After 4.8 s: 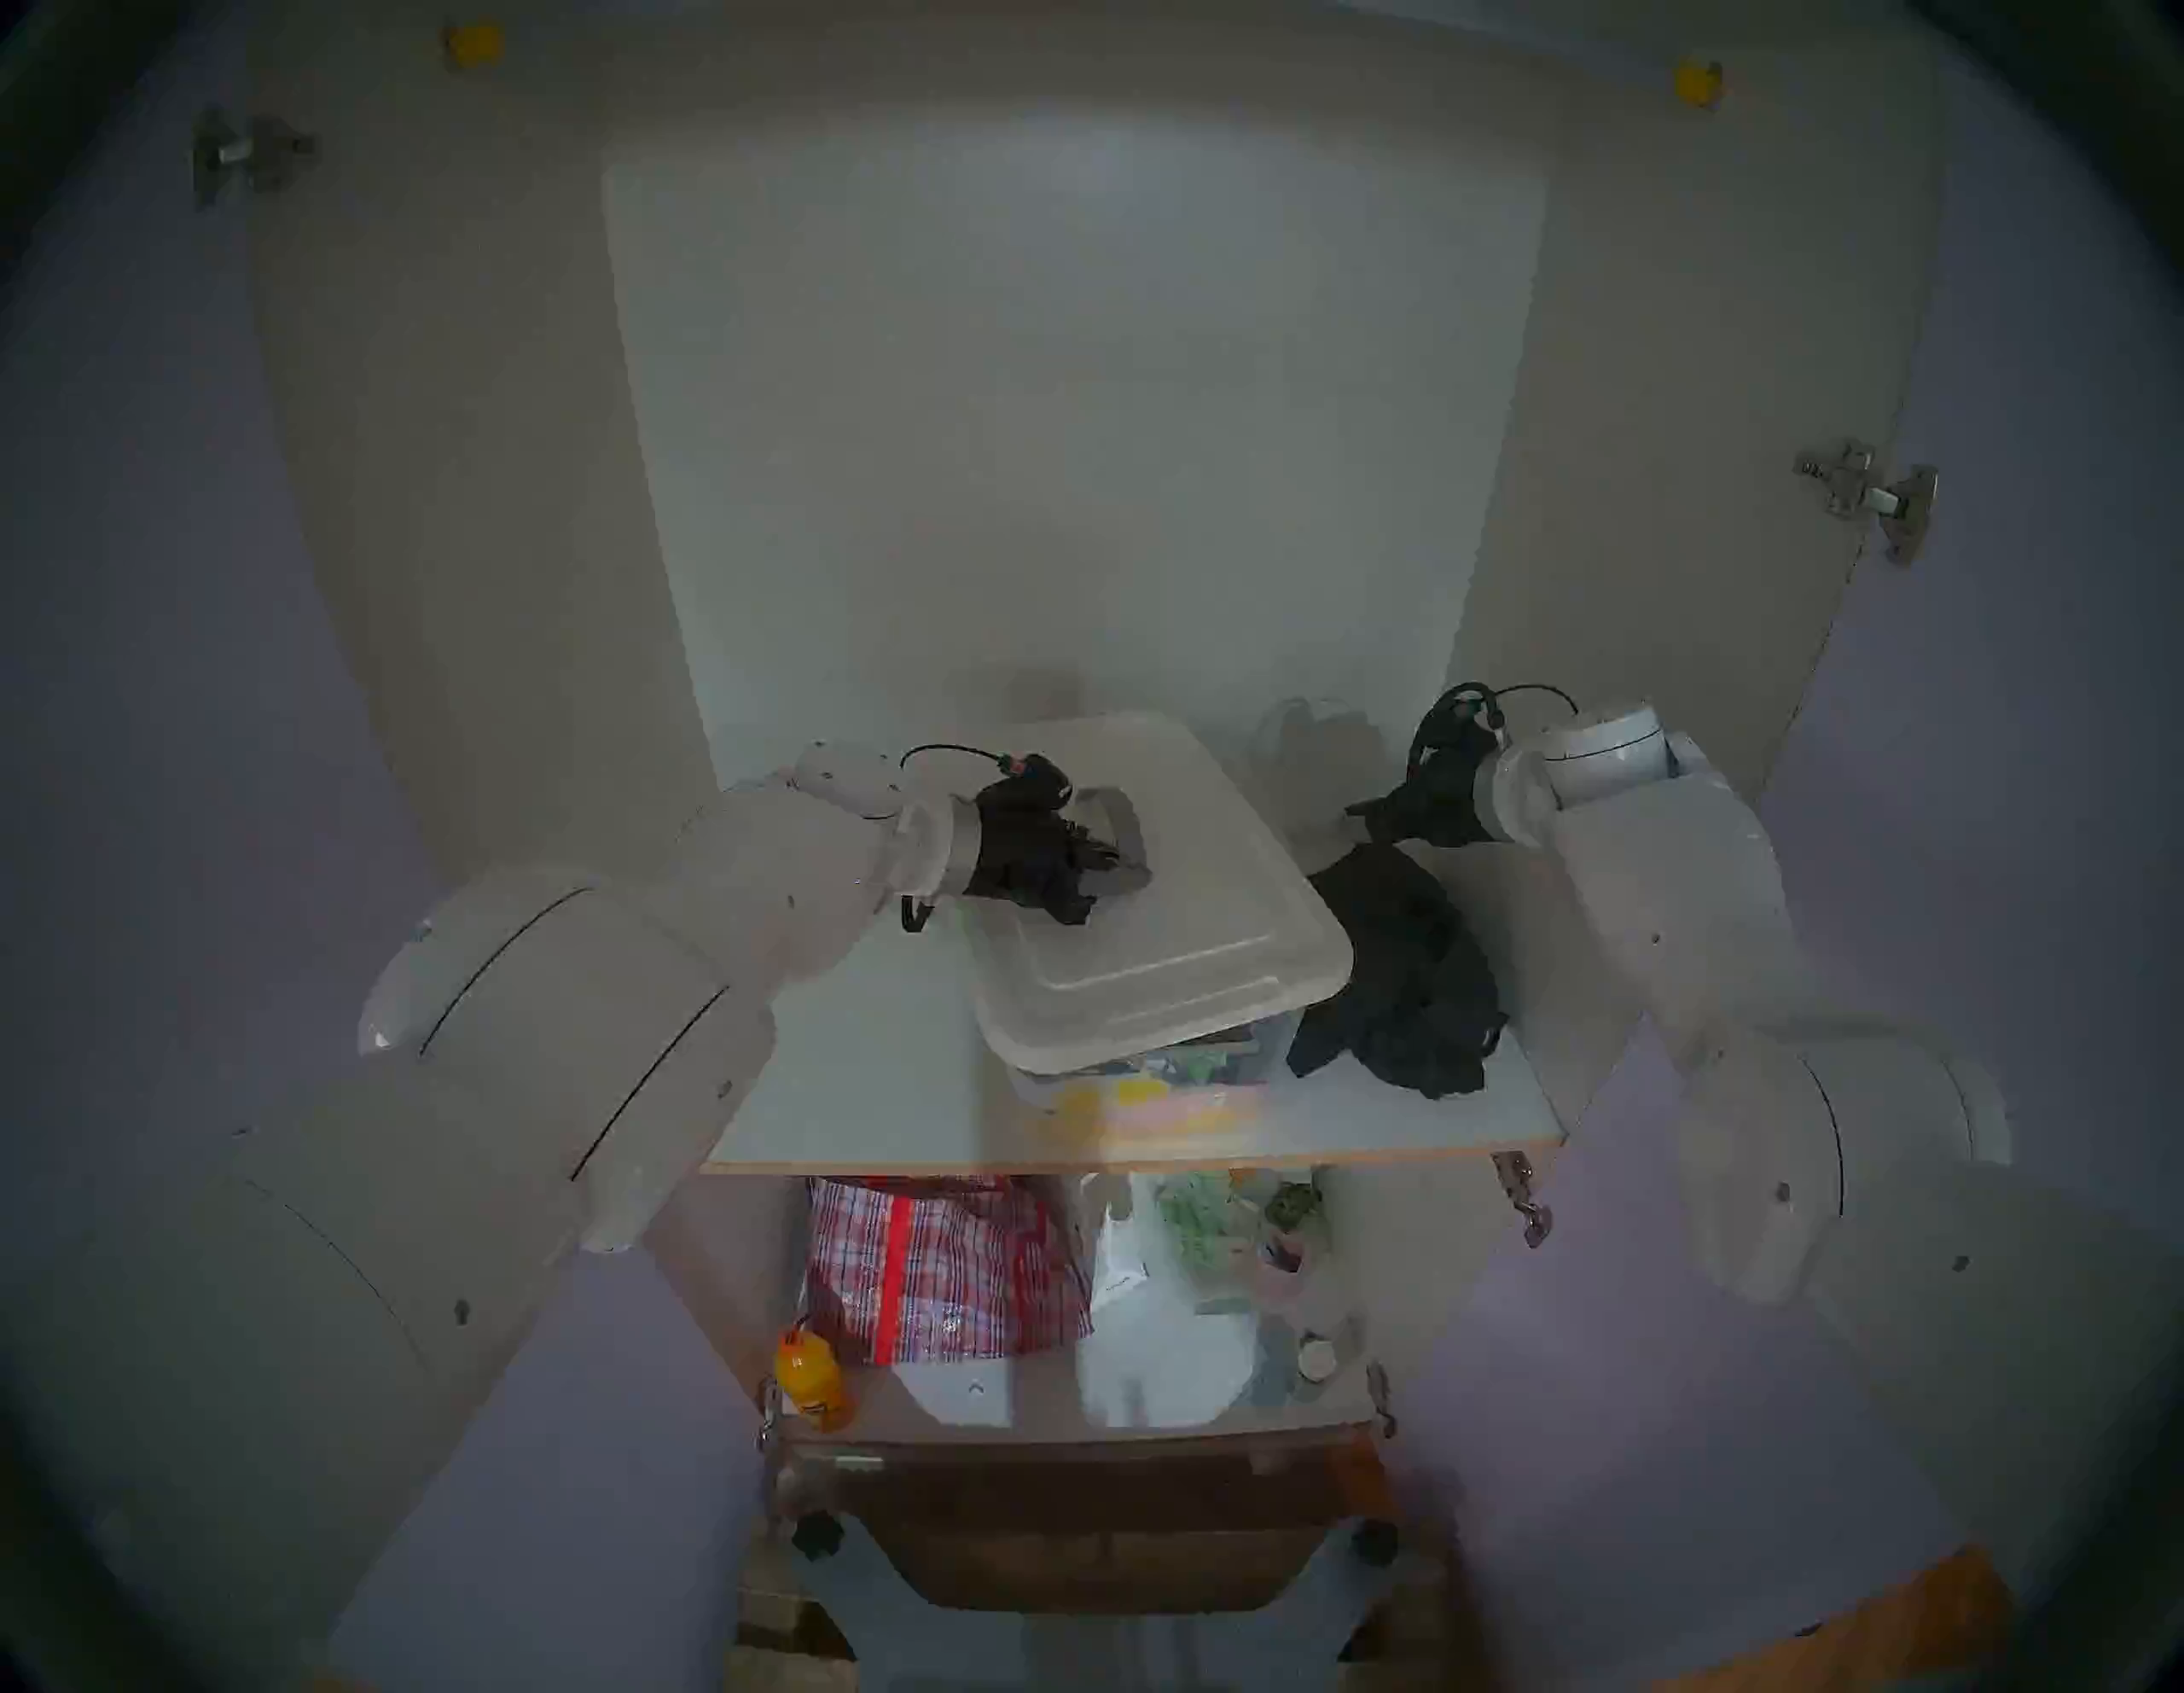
robot's left gripper: [1143, 875]/[1146, 879] [1116, 843]/[1156, 895] [1100, 808]/[1138, 865] [1104, 796]/[1140, 856] [1051, 774]/[1090, 845] [991, 759]/[1033, 830] [984, 753]/[1026, 826] [989, 745]/[1032, 820] [991, 776]/[1037, 849] [973, 769]/[1026, 841] [958, 764]/[1012, 835]
robot's right gripper: [1399, 799]/[1337, 825] [1398, 800]/[1337, 825] [1399, 799]/[1337, 824] [1399, 798]/[1337, 824] [1324, 791]/[1267, 823] [1225, 798]/[1173, 836] [1139, 824]/[1083, 857] [1150, 795]/[1078, 823] [1124, 833]/[1094, 846] [1159, 829]/[1131, 835] [1146, 830]/[1119, 838]

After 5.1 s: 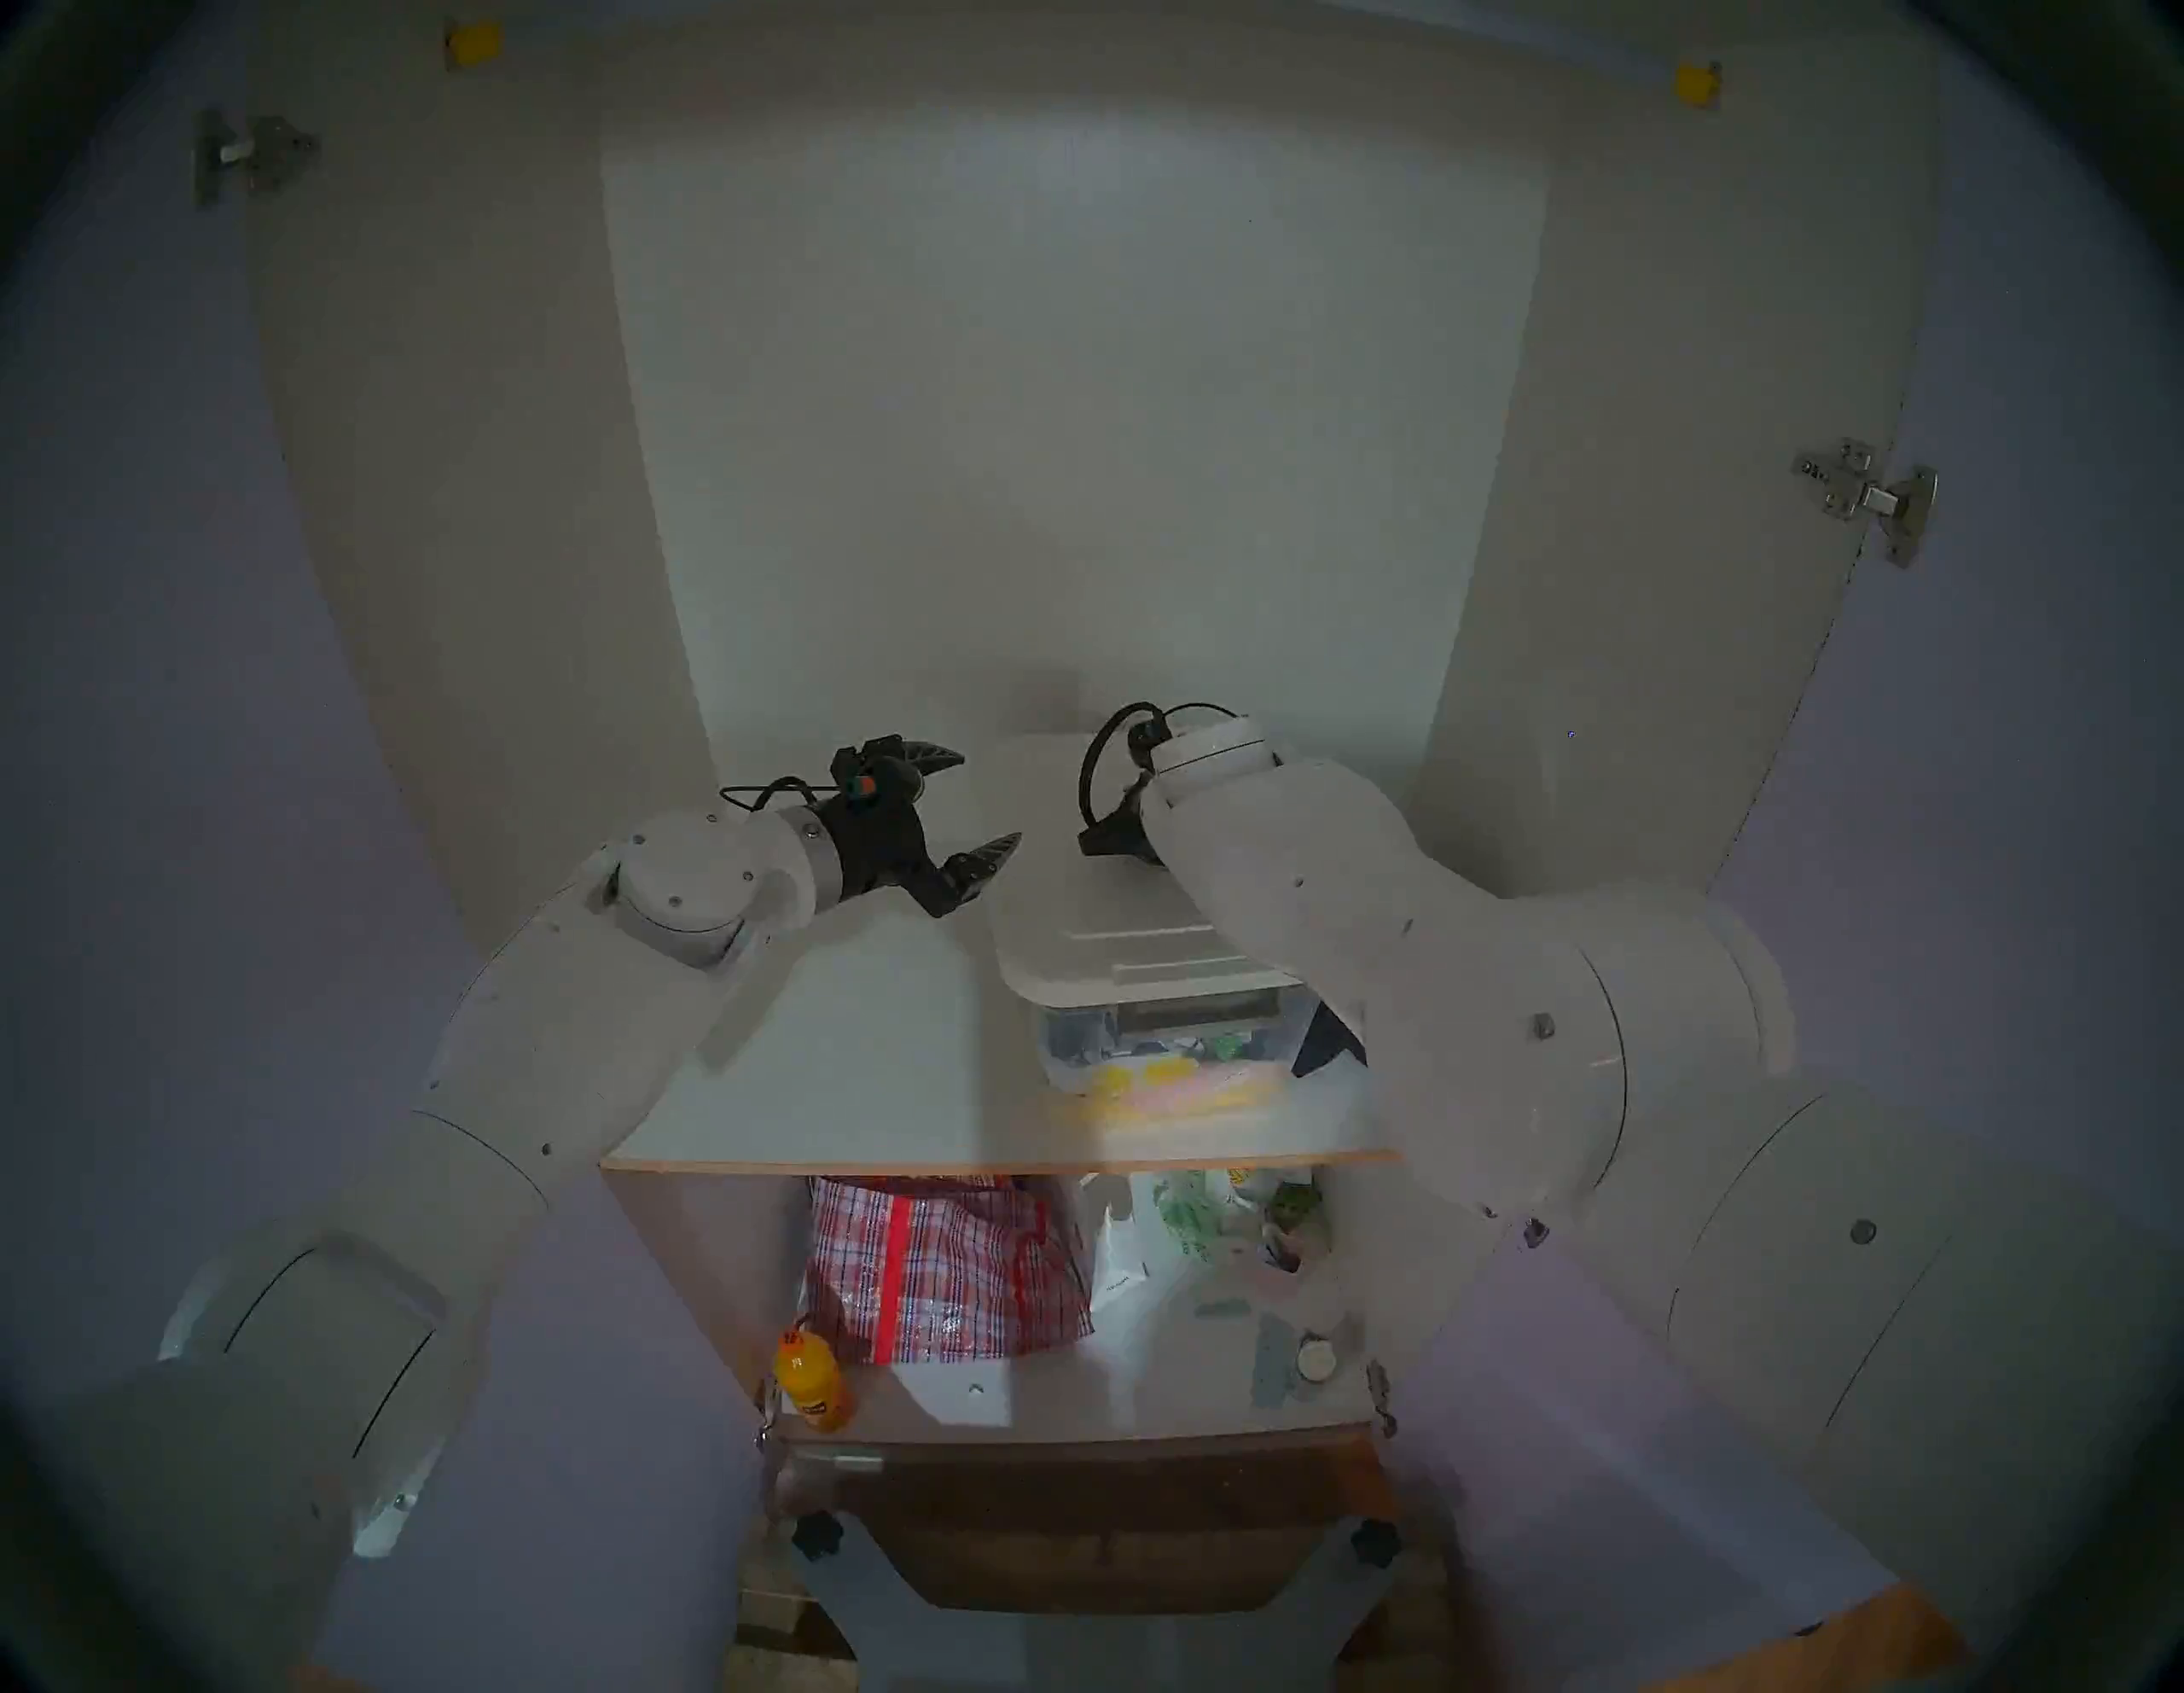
robot's right gripper: [1146, 831]/[1120, 839] [1153, 834]/[1125, 839] [1177, 820]/[1111, 841] [1218, 822]/[1140, 837] [1219, 836]/[1143, 843] [1192, 835]/[1119, 846] [1229, 830]/[1156, 837] [1198, 832]/[1128, 833] [1289, 747]/[1220, 753] [1352, 729]/[1283, 747] [1379, 687]/[1308, 706]

